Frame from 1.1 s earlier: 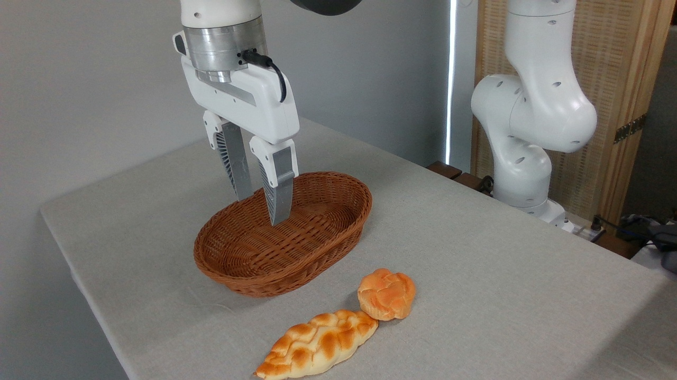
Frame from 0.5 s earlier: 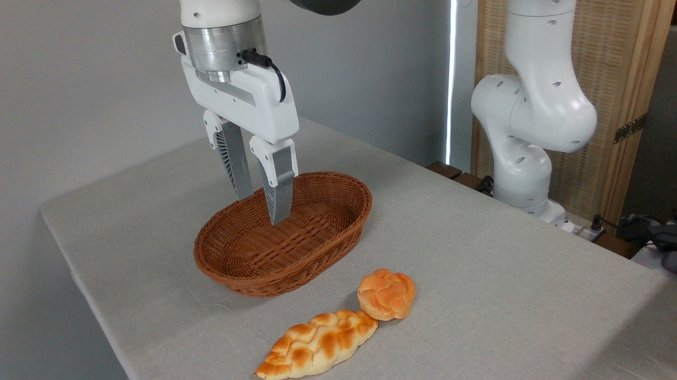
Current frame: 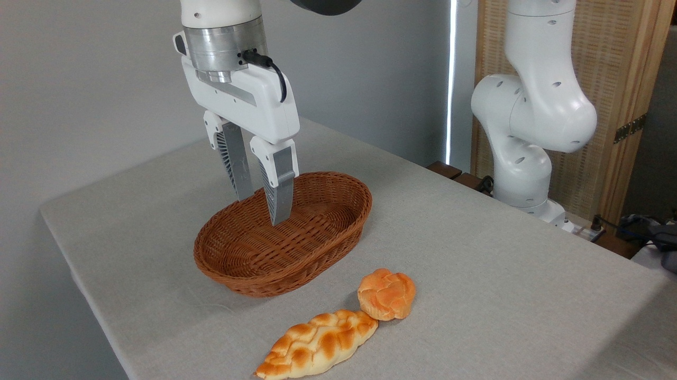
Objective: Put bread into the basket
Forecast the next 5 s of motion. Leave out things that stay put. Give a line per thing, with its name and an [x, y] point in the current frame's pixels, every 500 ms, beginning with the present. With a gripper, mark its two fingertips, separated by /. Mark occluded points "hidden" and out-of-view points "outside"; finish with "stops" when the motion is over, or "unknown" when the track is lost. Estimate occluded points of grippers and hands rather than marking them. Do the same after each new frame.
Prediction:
white gripper with grey fingers: [245, 198]/[279, 223] [253, 198]/[288, 222] [260, 198]/[297, 222] [289, 205]/[327, 228] [327, 223]/[363, 245] [354, 252]/[390, 275] [367, 270]/[401, 293] [369, 281]/[400, 303] [370, 289]/[397, 308] [373, 292]/[394, 306] [376, 292]/[390, 303]

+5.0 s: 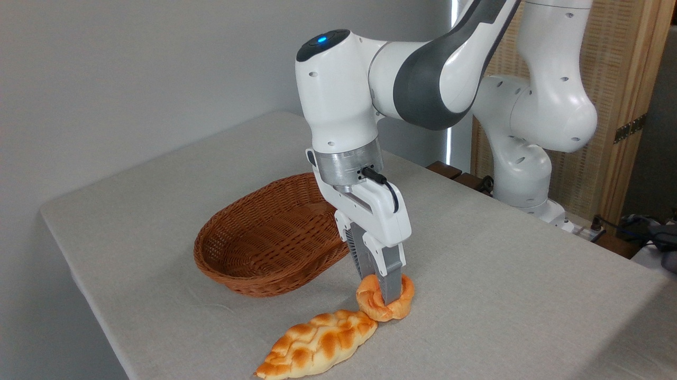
round orange bread roll: [385, 297] [382, 286] [361, 255] [294, 227] [250, 219] [251, 222] [254, 228] [262, 239] stops
white gripper with grey fingers: [376, 292]/[390, 303] [371, 281]/[385, 290] [350, 247]/[364, 255] [285, 220]/[298, 229] [241, 213]/[254, 223] [241, 216]/[256, 228] [240, 217]/[259, 233] [235, 206]/[264, 233] [240, 189]/[271, 215] [254, 183]/[295, 207] [251, 184]/[291, 209]

